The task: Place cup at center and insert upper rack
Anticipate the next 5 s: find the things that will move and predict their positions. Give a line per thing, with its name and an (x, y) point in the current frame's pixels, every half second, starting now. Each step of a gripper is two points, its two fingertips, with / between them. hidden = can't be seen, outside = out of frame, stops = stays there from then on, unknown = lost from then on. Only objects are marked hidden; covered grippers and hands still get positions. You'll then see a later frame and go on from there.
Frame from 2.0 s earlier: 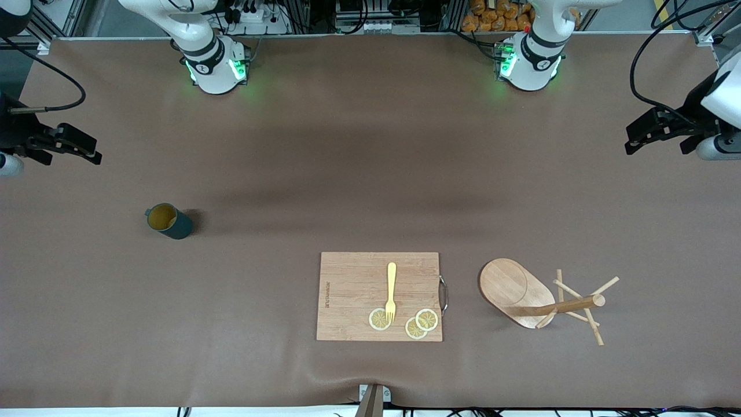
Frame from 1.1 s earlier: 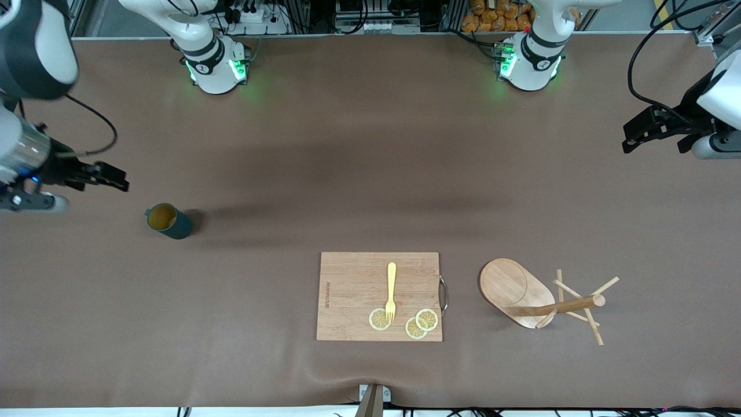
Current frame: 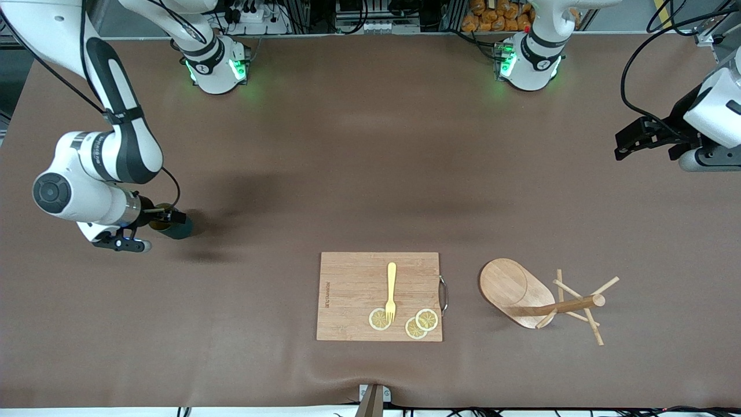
dark teal cup: (169, 221) (169, 221) (169, 221) (175, 217) (231, 198) hidden hidden hidden hidden hidden hidden
robot's left gripper: (620, 156)/(670, 155) (619, 156)/(669, 155) (619, 156)/(669, 155) (618, 156)/(668, 155) (617, 156)/(667, 155) (616, 158)/(665, 158) (614, 161)/(664, 161) (611, 162)/(660, 162) (604, 162)/(653, 163) (600, 162)/(649, 162) (595, 158)/(642, 153)
robot's right gripper: (151, 215)/(181, 219) (163, 218)/(185, 222) (174, 222)/(175, 223) (179, 220)/(180, 220) (234, 201)/(235, 202) (308, 174)/(309, 175) (362, 151)/(363, 151) (375, 159)/(376, 160) (376, 169)/(378, 170) (381, 169)/(382, 170) (382, 169)/(387, 173)

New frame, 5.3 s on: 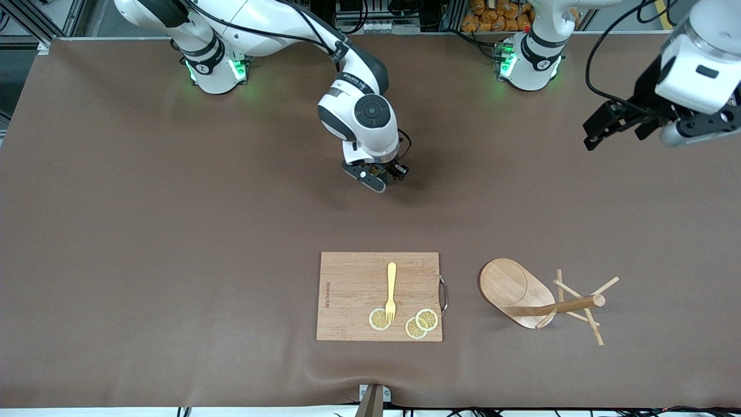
robot's left gripper: (590, 146)/(637, 136) (564, 120)/(611, 108) (506, 95)/(548, 80) (443, 83)/(479, 65) (388, 105)/(421, 84) (339, 112)/(370, 96) (340, 122)/(369, 105) (338, 133)/(365, 118) (340, 146)/(367, 131) (341, 158)/(367, 143) (339, 160)/(365, 146)
robot's right gripper: (378, 166)/(394, 176) (361, 171)/(389, 186) (300, 186)/(333, 199) (217, 199)/(255, 206) (121, 184)/(163, 186) (49, 161)/(95, 157) (40, 156)/(85, 150) stops

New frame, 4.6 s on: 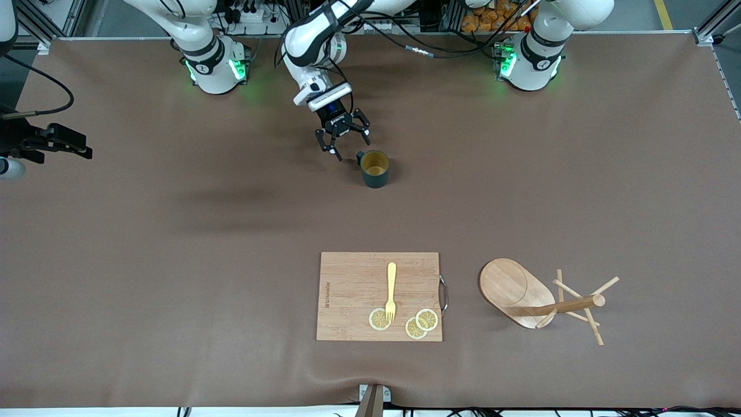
dark teal cup: (374, 168) (374, 168) (374, 168) (374, 169) (376, 174) (377, 177) (375, 175) (367, 166) (354, 152) (340, 142) (327, 132)
robot's left gripper: (342, 160)/(368, 145) (338, 161)/(364, 147) (341, 165)/(365, 152) (348, 169)/(369, 156) (359, 174)/(372, 165) (364, 173)/(369, 169) (362, 172)/(367, 169) (351, 162)/(356, 159) (336, 146)/(341, 143) (320, 126)/(324, 122) (308, 121)/(311, 115)

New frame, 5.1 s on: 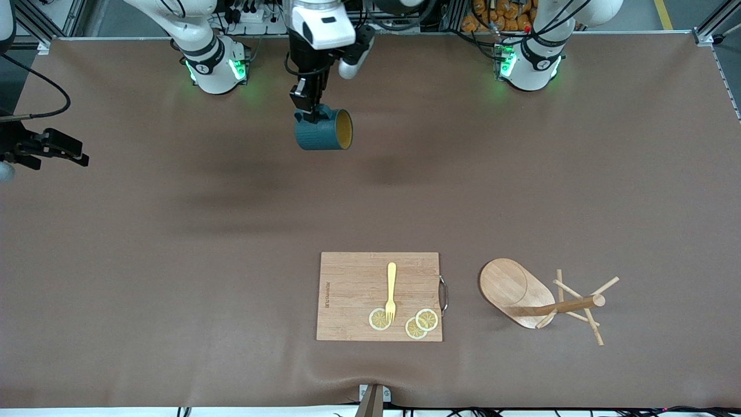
dark teal cup: (323, 129) (355, 160) (386, 191) (418, 223) (462, 258) (501, 279) (516, 279) (530, 273) (541, 271) (547, 274) (550, 278)
robot's left gripper: (308, 120)/(312, 114) (323, 129)/(326, 122) (360, 170)/(362, 161) (426, 219)/(426, 209) (473, 259)/(471, 248) (526, 288)/(523, 277) (535, 281)/(533, 271) (546, 271)/(546, 262) (561, 275)/(561, 266) (568, 279)/(567, 270) (568, 282)/(567, 273)
robot's right gripper: (41, 165)/(86, 162) (42, 165)/(86, 162) (45, 165)/(89, 161) (54, 165)/(98, 160) (51, 157)/(96, 153) (56, 148)/(101, 144) (62, 146)/(107, 143) (76, 145)/(120, 141) (89, 141)/(134, 138) stops

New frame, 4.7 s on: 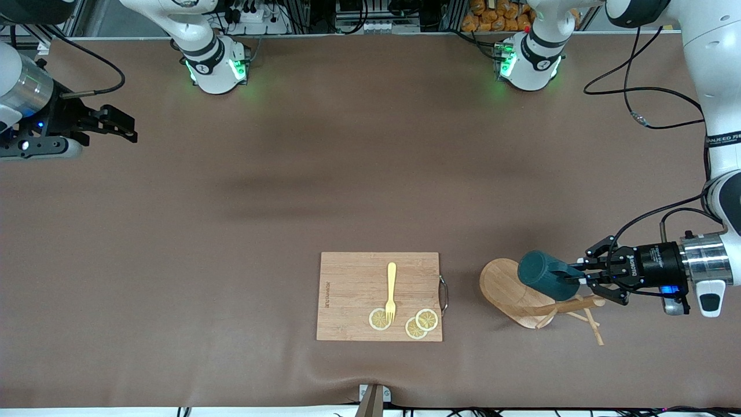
robot's left gripper: (568, 280)/(567, 271) (573, 284)/(571, 275) (573, 287)/(571, 278) (578, 288)/(576, 279) (583, 300)/(576, 272) (605, 310)/(591, 267) (643, 298)/(620, 252) (637, 279)/(617, 233) (630, 249)/(621, 207) (629, 232)/(635, 196) (607, 203)/(641, 179)

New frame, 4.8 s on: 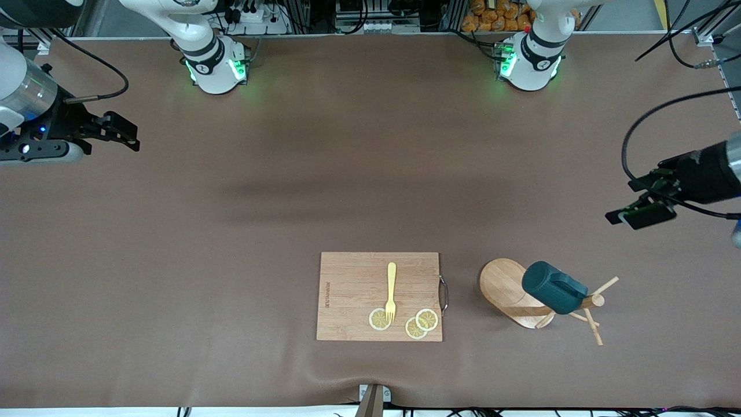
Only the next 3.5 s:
robot's left gripper: (612, 217)/(632, 187) (614, 194)/(657, 176) (661, 168)/(713, 158) (647, 150)/(698, 142) (640, 142)/(690, 136) (629, 128)/(679, 124) (624, 123)/(674, 119) unknown

